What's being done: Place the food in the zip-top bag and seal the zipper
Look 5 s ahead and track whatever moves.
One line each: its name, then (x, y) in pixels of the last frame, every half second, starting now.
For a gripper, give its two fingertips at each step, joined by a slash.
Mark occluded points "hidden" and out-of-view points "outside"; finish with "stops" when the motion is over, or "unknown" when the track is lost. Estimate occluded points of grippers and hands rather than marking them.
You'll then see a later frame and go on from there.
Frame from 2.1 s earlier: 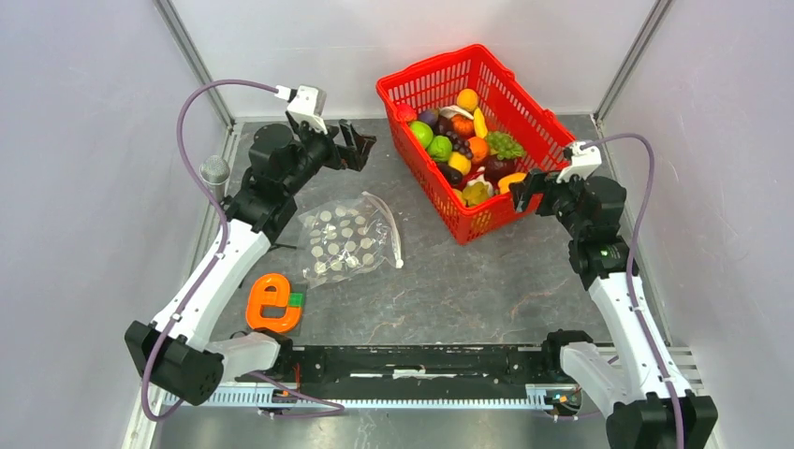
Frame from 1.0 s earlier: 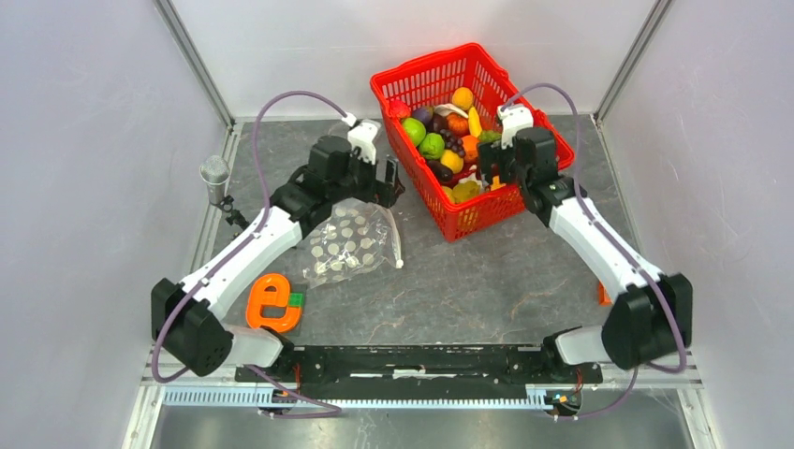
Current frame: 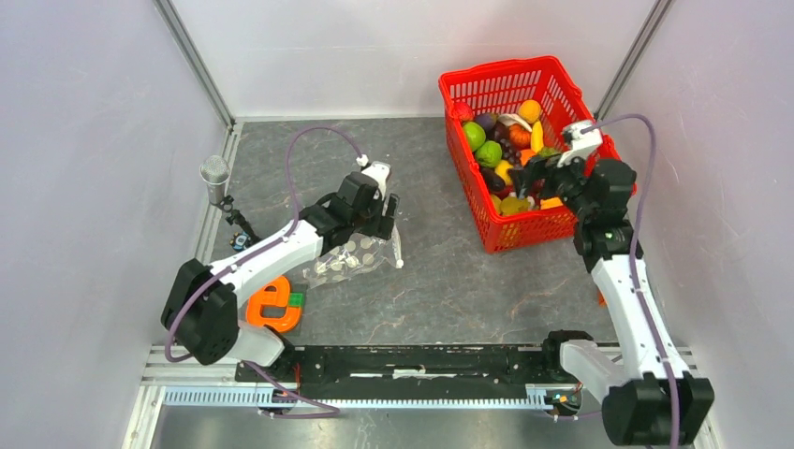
clear dotted zip-top bag: (349, 239) (349, 239) (349, 239) (349, 239) (347, 239) (344, 235) (343, 234) (342, 234) (354, 242) (371, 233) (400, 209)
robot's left gripper: (365, 216)/(392, 224) (350, 222)/(375, 227) (348, 220)/(374, 224) (348, 220)/(375, 224) (351, 222)/(378, 227) (354, 224)/(381, 230) (355, 224)/(382, 230) (355, 224)/(382, 230) (359, 223)/(387, 229) (382, 200)/(409, 206) (386, 203)/(416, 210)
robot's right gripper: (507, 170)/(541, 160) (409, 247)/(424, 226) (392, 255)/(411, 240) (381, 253)/(400, 244) (387, 253)/(395, 248) (387, 253)/(395, 247) (376, 246)/(385, 238) (375, 247)/(381, 243) (393, 253)/(393, 253) (408, 247)/(408, 247) (416, 241)/(416, 241)

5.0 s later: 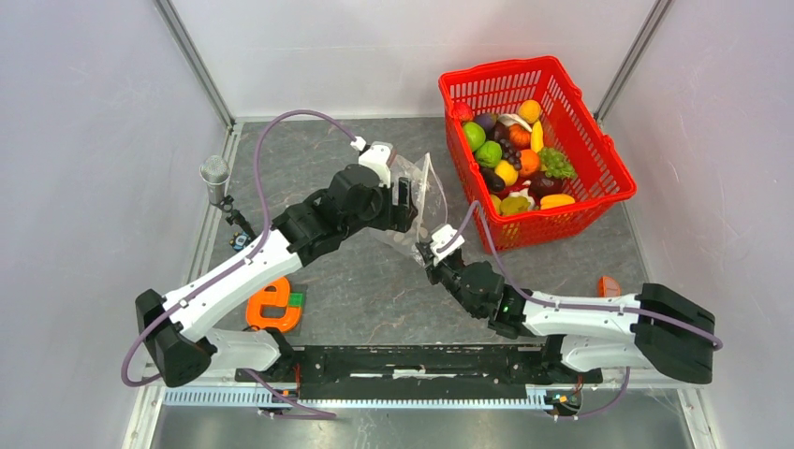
clear dotted zip-top bag: (403, 207) (403, 208) (402, 212) (399, 220) (394, 225) (393, 222) (394, 217) (391, 214) (388, 211) (377, 216) (367, 221)
robot's left gripper: (386, 204)/(416, 210) (401, 217)/(427, 225) (395, 209)/(410, 212) (400, 210)/(400, 210) (393, 213)/(393, 213) (394, 209)/(394, 209) (381, 205)/(391, 208) (390, 206)/(405, 211) (377, 202)/(377, 202) (379, 207)/(379, 207) (370, 207)/(370, 207)
robot's right gripper: (416, 242)/(416, 242) (411, 244)/(411, 244) (405, 245)/(405, 245) (401, 250)/(407, 245) (409, 225)/(432, 214) (413, 208)/(418, 206) (419, 194)/(419, 194) (404, 197)/(404, 197) (412, 193)/(412, 193) (411, 191)/(415, 189) (400, 183)/(416, 171)

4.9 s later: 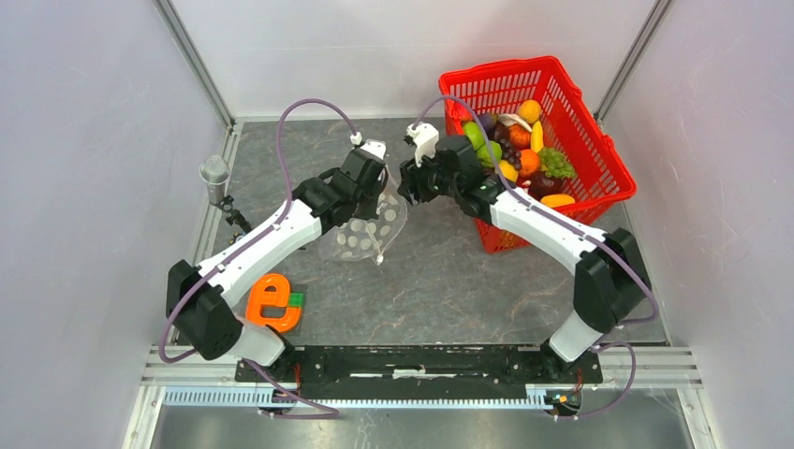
white long-stemmed toy vegetable: (515, 120) hidden hidden hidden (515, 120) (515, 120) (515, 120) (517, 108) (510, 113) (435, 166) (406, 211)
robot's right gripper: (399, 190)/(413, 180) (447, 134)/(473, 125) (486, 131)/(510, 132) (484, 111)/(507, 112) (510, 116)/(530, 113) (513, 129)/(532, 125) (522, 128)/(524, 128) (527, 125)/(527, 125) (527, 125)/(527, 125) (439, 177)/(439, 177) (424, 205)/(424, 205)

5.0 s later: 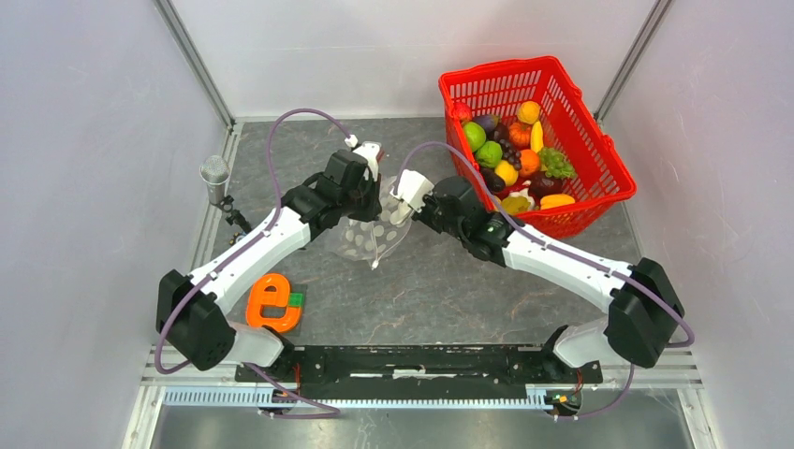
white long-stemmed toy vegetable: (403, 215) (391, 223) (359, 227) (351, 229) stops
yellow-orange round toy fruit: (528, 112) (528, 112) (528, 112) hidden hidden hidden hidden hidden (517, 107) (488, 131) (448, 165)
robot's right gripper: (424, 204)/(424, 204) (413, 205)/(419, 195) (417, 199)/(438, 181) (455, 159)/(486, 150) (512, 111)/(544, 114) (509, 103)/(538, 106) (520, 111)/(546, 115) (523, 116)/(537, 118) (518, 108)/(533, 110) (495, 145)/(508, 144) (440, 188)/(450, 177)

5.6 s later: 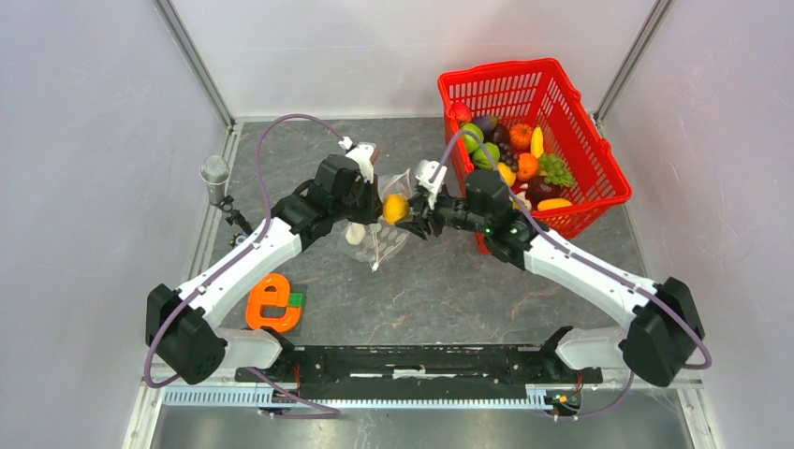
yellow-orange round toy fruit: (396, 208) (385, 219) (378, 226) stops
green toy grapes: (555, 170) (555, 170) (555, 170) (555, 170) (555, 170) (555, 171) (555, 172) (546, 160) (521, 139) (483, 143) (431, 179)
robot's right gripper: (397, 221)/(404, 205) (395, 218)/(410, 193) (431, 173)/(463, 152) (514, 148)/(549, 149) (534, 148)/(567, 148) (541, 164)/(570, 160) (556, 167)/(556, 167) (552, 155)/(552, 155) (522, 150)/(522, 150) (489, 150)/(489, 150) (421, 187)/(421, 187)

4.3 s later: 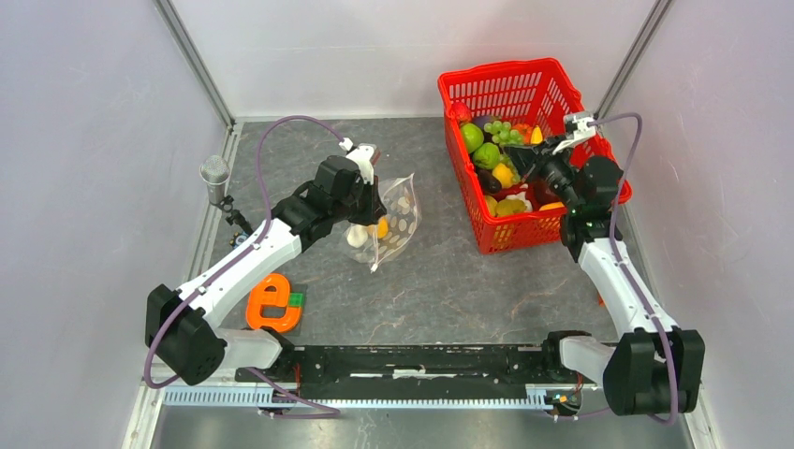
white long-stemmed toy vegetable: (359, 232) (359, 232) (360, 232) (354, 237) (348, 240) (343, 241) (342, 238) (344, 230) (354, 227) stops
yellow-orange round toy fruit: (378, 226) (379, 226) (380, 226) (371, 229) (364, 231) (360, 231) (360, 232) (364, 232) (377, 226) stops
green toy grapes: (504, 134) (451, 163) (400, 203) (389, 208) hidden (390, 195) (393, 213) (399, 245) stops
robot's right gripper: (508, 146)/(508, 146) (440, 176)/(440, 176) (405, 206)/(405, 206) (406, 205)/(406, 205) (404, 201)/(404, 200) (398, 198)/(402, 194) (385, 205)/(395, 194) (396, 197)/(416, 176) (413, 240)/(433, 227) (410, 238)/(418, 234) (414, 236)/(414, 236)

